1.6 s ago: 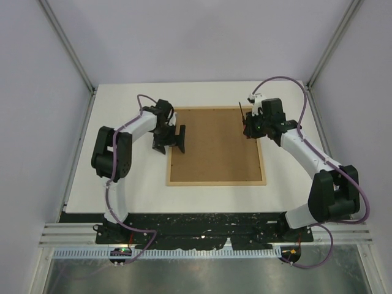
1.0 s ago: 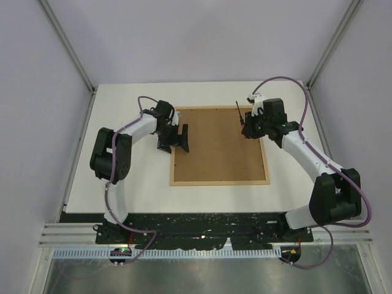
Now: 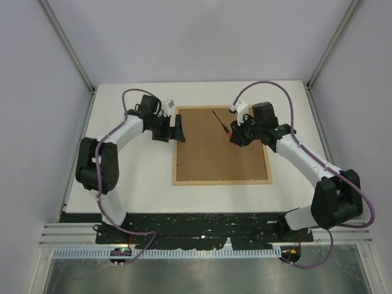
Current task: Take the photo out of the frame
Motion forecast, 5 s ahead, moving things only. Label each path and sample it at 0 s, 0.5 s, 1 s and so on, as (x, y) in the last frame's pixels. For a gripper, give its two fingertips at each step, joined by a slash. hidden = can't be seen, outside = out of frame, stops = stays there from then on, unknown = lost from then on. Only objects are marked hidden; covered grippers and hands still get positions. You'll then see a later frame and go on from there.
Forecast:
red-handled screwdriver: (224, 127) (220, 134) (216, 142) (212, 149) (211, 149) (211, 149) (212, 148) (211, 143) (211, 127) stops
robot's left gripper: (169, 141)/(184, 140) (177, 127)/(189, 132) (190, 136)/(197, 140) (195, 141)/(199, 143) (197, 141)/(199, 142) (198, 142)/(198, 142) (199, 142)/(199, 142) (197, 137)/(197, 137) (194, 122)/(194, 122) stops
robot's right gripper: (232, 140)/(235, 137) (222, 158)/(224, 154) (220, 161)/(222, 157) (221, 157)/(222, 153) (219, 156)/(221, 152) (219, 157)/(221, 152) (218, 159)/(221, 150) (216, 153)/(224, 135) (217, 142)/(223, 125) (210, 136)/(214, 122) (206, 134)/(208, 125)

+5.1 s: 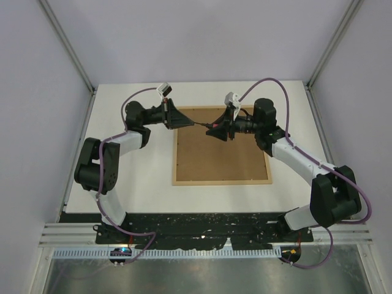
red-handled screwdriver: (209, 126) (207, 124) (205, 137) (200, 153) (199, 159) (196, 158) (194, 158) stops
robot's left gripper: (194, 122)/(194, 122) (190, 124)/(188, 119) (172, 126)/(182, 121) (162, 147)/(176, 143) (166, 157)/(179, 151) (172, 158)/(185, 152) stops
robot's right gripper: (206, 132)/(208, 127) (208, 130)/(209, 126) (211, 139)/(213, 134) (203, 163)/(204, 159) (201, 166)/(202, 162) (199, 164)/(201, 161) (198, 164)/(199, 161) (197, 166)/(198, 163) (198, 165)/(199, 162) (199, 165)/(200, 161) (197, 167)/(198, 164)

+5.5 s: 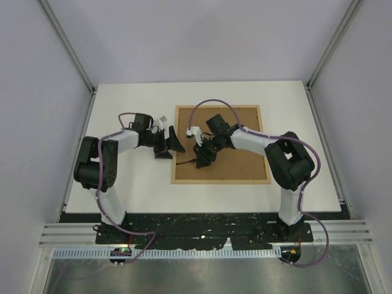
red-handled screwdriver: (193, 160) (194, 160) (192, 160) (188, 157) (188, 157) (226, 153) stops
robot's left gripper: (173, 157)/(185, 151) (173, 157)/(185, 151) (173, 157)/(185, 151) (172, 156)/(184, 150) (171, 156)/(183, 150) (162, 157)/(177, 156) (166, 163)/(180, 163) (171, 160)/(179, 160) (172, 162)/(178, 162) stops
robot's right gripper: (198, 166)/(199, 163) (199, 166)/(200, 162) (198, 167)/(199, 163) (188, 159)/(189, 155) (187, 163)/(189, 159) (224, 158)/(226, 154) (224, 154)/(227, 151) stops

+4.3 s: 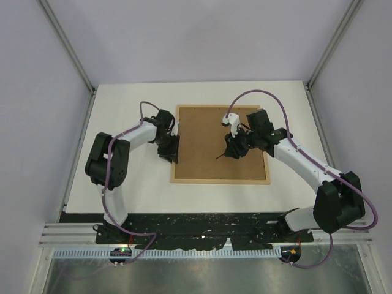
red-handled screwdriver: (227, 153) (228, 153) (228, 153) (224, 142) (210, 133) (204, 134) (200, 135) (194, 134) (191, 133) (202, 137) (221, 143)
robot's left gripper: (173, 162)/(177, 162) (173, 162)/(176, 162) (179, 164)/(179, 164) (173, 152)/(180, 149) (175, 146)/(183, 142) (178, 147)/(185, 142) (179, 147)/(185, 141) (179, 146)/(184, 142) (179, 146)/(183, 143) (177, 147)/(183, 143) (176, 143)/(184, 141)
robot's right gripper: (225, 154)/(228, 150) (226, 156)/(228, 152) (227, 155)/(229, 152) (222, 141)/(225, 137) (207, 133)/(209, 131) (203, 136)/(204, 134) (195, 139)/(197, 137) (193, 138)/(195, 136) (180, 134)/(181, 130) (214, 129)/(216, 127) (217, 142)/(219, 140)

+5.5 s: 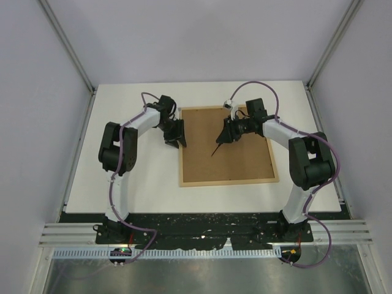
wooden picture frame: (225, 144) (225, 144) (225, 144) (226, 144) (227, 144) (227, 144) (227, 144) (227, 144) (230, 145) (233, 146) (233, 146)
robot's left gripper: (179, 147)/(185, 145) (179, 146)/(184, 145) (180, 146)/(183, 145) (181, 145)/(184, 144) (182, 140)/(188, 139) (179, 144)/(186, 144) (181, 144)/(185, 144) (182, 144)/(185, 144) (184, 145)/(186, 144) (185, 134)/(191, 132) (202, 137)/(205, 136)
robot's right gripper: (217, 141)/(219, 139) (217, 141)/(219, 139) (217, 141)/(219, 139) (217, 141)/(219, 140) (217, 141)/(219, 140) (216, 142)/(218, 140) (216, 142)/(218, 140) (216, 142)/(218, 140) (216, 143)/(218, 141) (217, 142)/(219, 140) (215, 133)/(216, 130)

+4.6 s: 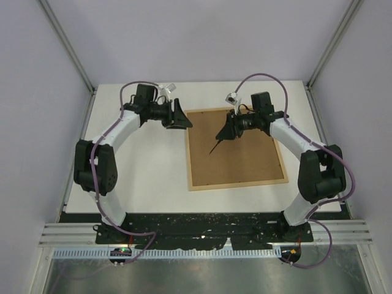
robot's left gripper: (187, 128)/(192, 126) (206, 139)/(208, 138) (214, 142)/(213, 140) (214, 142)/(213, 141) (216, 144)/(215, 143) (216, 145)/(216, 145) (214, 147)/(214, 147) (212, 148)/(212, 148) (212, 146)/(212, 146) (212, 147)/(212, 147) (199, 138)/(203, 136)
robot's right gripper: (216, 138)/(218, 136) (215, 134)/(215, 132) (216, 135)/(216, 132) (216, 134)/(216, 131) (216, 131)/(216, 128) (216, 129)/(218, 125) (215, 128)/(219, 127) (214, 129)/(216, 129) (212, 129)/(214, 129) stops

